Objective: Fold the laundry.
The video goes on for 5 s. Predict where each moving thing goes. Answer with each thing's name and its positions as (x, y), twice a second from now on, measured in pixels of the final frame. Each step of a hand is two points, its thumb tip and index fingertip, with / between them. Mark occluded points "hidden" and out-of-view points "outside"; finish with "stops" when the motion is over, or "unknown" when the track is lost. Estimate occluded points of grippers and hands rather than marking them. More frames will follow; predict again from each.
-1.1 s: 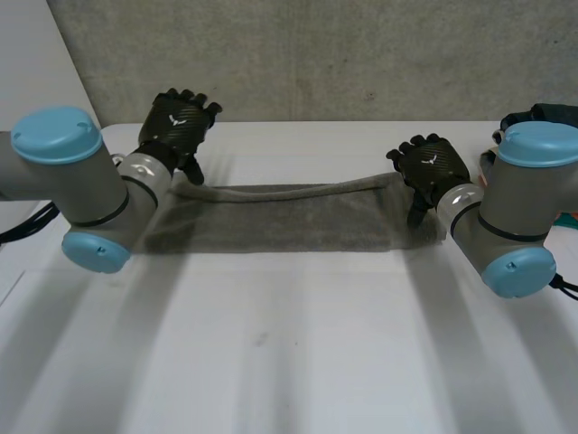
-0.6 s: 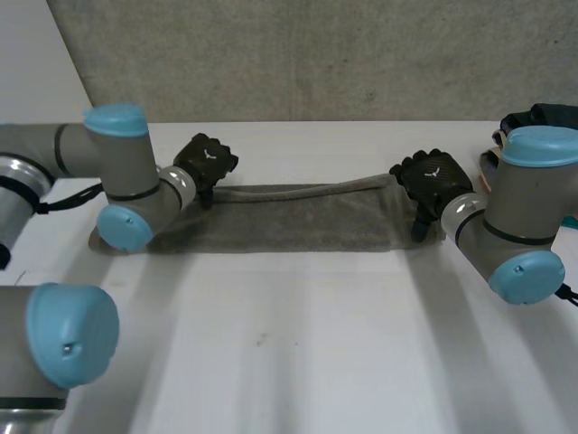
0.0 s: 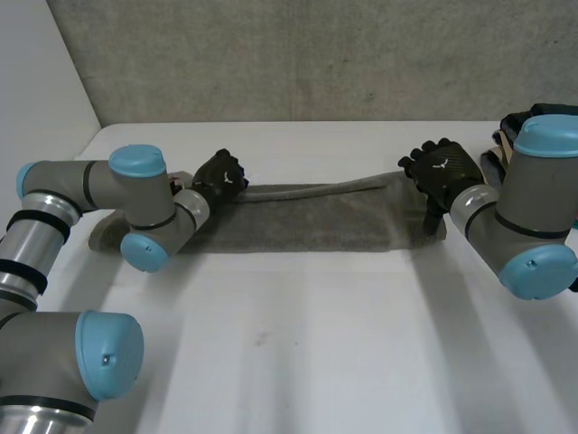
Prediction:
gray towel: (269, 217) (267, 210) (268, 213) (266, 212) (261, 203) (260, 193) (266, 196) (280, 142) (309, 198) (322, 215) (311, 232)
left black robot hand: (227, 201)/(245, 185) (242, 154)/(274, 115) (238, 196)/(274, 150) (227, 199)/(264, 153) (208, 143)/(237, 108) (192, 116)/(217, 81) (186, 116)/(206, 84) (176, 109)/(194, 80) (195, 228)/(216, 190) (197, 261)/(220, 219) (197, 291)/(227, 237)
right black robot hand: (429, 232)/(402, 164) (437, 229)/(409, 160) (431, 254)/(398, 187) (408, 255)/(375, 193) (359, 219)/(334, 167) (364, 173)/(344, 131) (341, 186)/(319, 153) (402, 118)/(385, 89) (419, 226)/(409, 191) (443, 250)/(432, 222) (464, 261)/(444, 234)

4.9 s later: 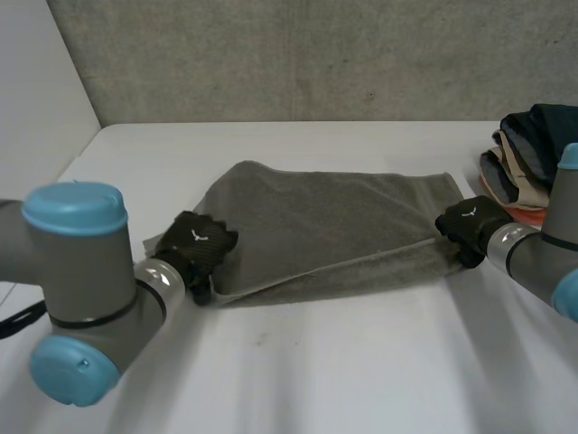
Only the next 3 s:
gray towel: (311, 232) (311, 232) (311, 232) (313, 280) (310, 286) (306, 283) (302, 279)
left black robot hand: (202, 300)/(232, 242) (174, 255)/(208, 218) (187, 258)/(210, 237) (97, 313)/(137, 283) (77, 326)/(116, 295) (76, 329)/(108, 299) (74, 332)/(99, 303)
right black robot hand: (463, 260)/(443, 233) (469, 264)/(448, 235) (471, 263)/(451, 234) (504, 338)/(464, 316) (515, 343)/(473, 321) (522, 331)/(482, 307) (528, 320)/(490, 293)

